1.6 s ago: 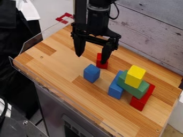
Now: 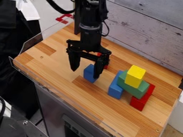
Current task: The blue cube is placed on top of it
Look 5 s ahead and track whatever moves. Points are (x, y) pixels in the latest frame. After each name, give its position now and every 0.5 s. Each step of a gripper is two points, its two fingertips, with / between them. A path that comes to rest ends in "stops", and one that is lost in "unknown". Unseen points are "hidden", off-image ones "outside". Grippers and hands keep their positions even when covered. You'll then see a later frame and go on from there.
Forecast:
blue cube: (92, 74) (92, 74) (92, 74) (93, 59) (103, 44) (127, 43) (130, 61) (134, 63) (136, 64) stops
black robot gripper: (74, 71)/(96, 78) (76, 73)/(96, 80) (78, 75)/(95, 81) (81, 62)/(97, 68) (91, 48)/(108, 54) (113, 46)/(131, 53) (117, 63)/(136, 71) (119, 66)/(139, 74) (122, 67)/(141, 75) (120, 62)/(142, 70) (117, 53)/(143, 62)

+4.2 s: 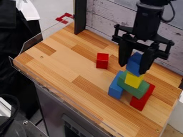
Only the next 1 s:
black robot gripper: (122, 67)/(141, 74) (119, 58)/(143, 67) (116, 50)/(144, 59)

